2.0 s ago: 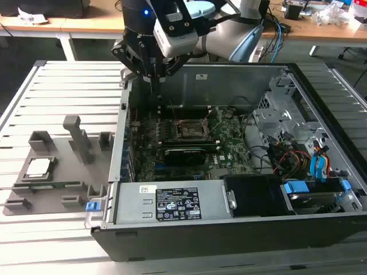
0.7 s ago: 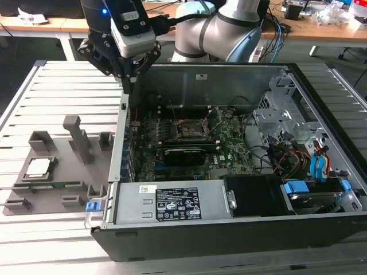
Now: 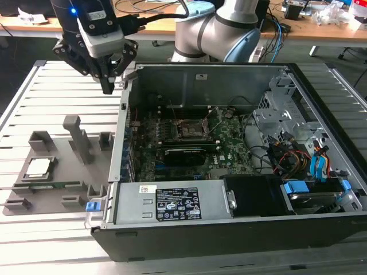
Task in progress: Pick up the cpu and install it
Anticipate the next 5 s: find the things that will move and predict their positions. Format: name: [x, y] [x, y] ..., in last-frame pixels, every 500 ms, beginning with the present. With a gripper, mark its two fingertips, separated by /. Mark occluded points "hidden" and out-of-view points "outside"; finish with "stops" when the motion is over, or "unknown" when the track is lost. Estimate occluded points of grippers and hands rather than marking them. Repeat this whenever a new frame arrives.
gripper: [113, 101]/[112, 101] [105, 101]/[105, 101] [95, 101]/[95, 101] [84, 102]/[84, 102] [73, 102]/[73, 102] [64, 102]/[63, 102] [55, 102]/[54, 102] [47, 103]/[47, 103] [43, 103]/[43, 103] [35, 103]/[35, 103] [29, 104]/[28, 104]

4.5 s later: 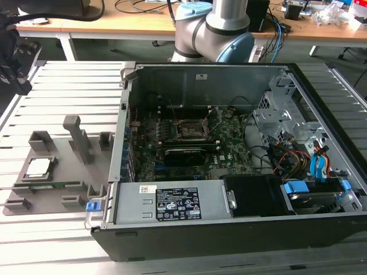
gripper: [35, 103]/[35, 103] [29, 104]/[28, 104] [26, 107]/[25, 107] [21, 108]/[21, 108] [17, 108]/[17, 108] [17, 108]/[16, 108] [17, 108]/[16, 108] [22, 108]/[10, 108] [29, 107]/[1, 107] [27, 111]/outside [27, 111]/outside

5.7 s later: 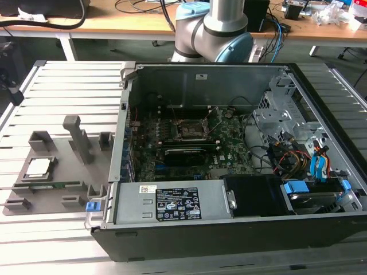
gripper: [29, 114]/[0, 114] [30, 115]/[1, 115] [31, 117]/[3, 118] [32, 119]/[4, 119] [33, 120]/[6, 121] [34, 122]/[7, 122] [35, 123]/[8, 124] [36, 124]/[9, 125] [37, 126]/[10, 126] stops

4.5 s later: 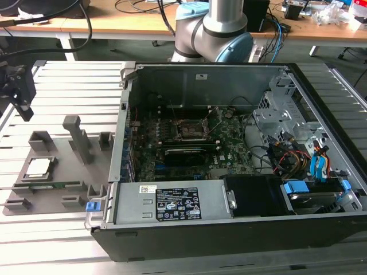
gripper: [38, 127]/[11, 128] [38, 128]/[12, 129] [39, 129]/[12, 129] [39, 130]/[13, 130] [40, 131]/[14, 132] [41, 133]/[15, 133] [42, 134]/[16, 135] [43, 136]/[18, 137] [44, 137]/[19, 138] [45, 138]/[20, 139] [46, 140]/[21, 140]

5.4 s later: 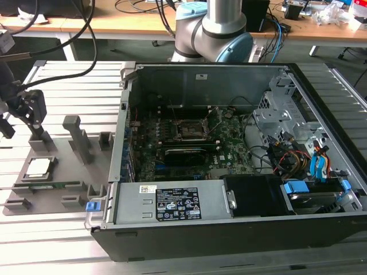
gripper: [47, 141]/[22, 142] [48, 143]/[23, 144] [49, 145]/[25, 146] [50, 147]/[27, 148] [52, 149]/[28, 150] [47, 153]/[24, 154] [49, 156]/[26, 158] [51, 160]/[29, 162] [54, 163]/[31, 165] [55, 165]/[33, 167] [57, 168]/[35, 170]

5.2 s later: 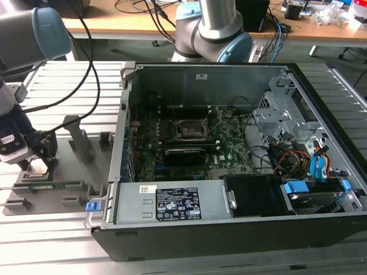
CPU in black carrier frame: [38, 168] [38, 168] [38, 168] [38, 168] [38, 168] [38, 168] [38, 168] [38, 167] [34, 163] [32, 160] [30, 157]
gripper: [57, 168]/[35, 171] [56, 170]/[35, 172] [57, 171]/[35, 173] [57, 171]/[36, 174] [56, 171]/[37, 174] [56, 171]/[37, 173] [56, 171]/[37, 173] [56, 171]/[37, 173] [54, 168]/[34, 170] [52, 165]/[32, 167] [50, 162]/[30, 165]

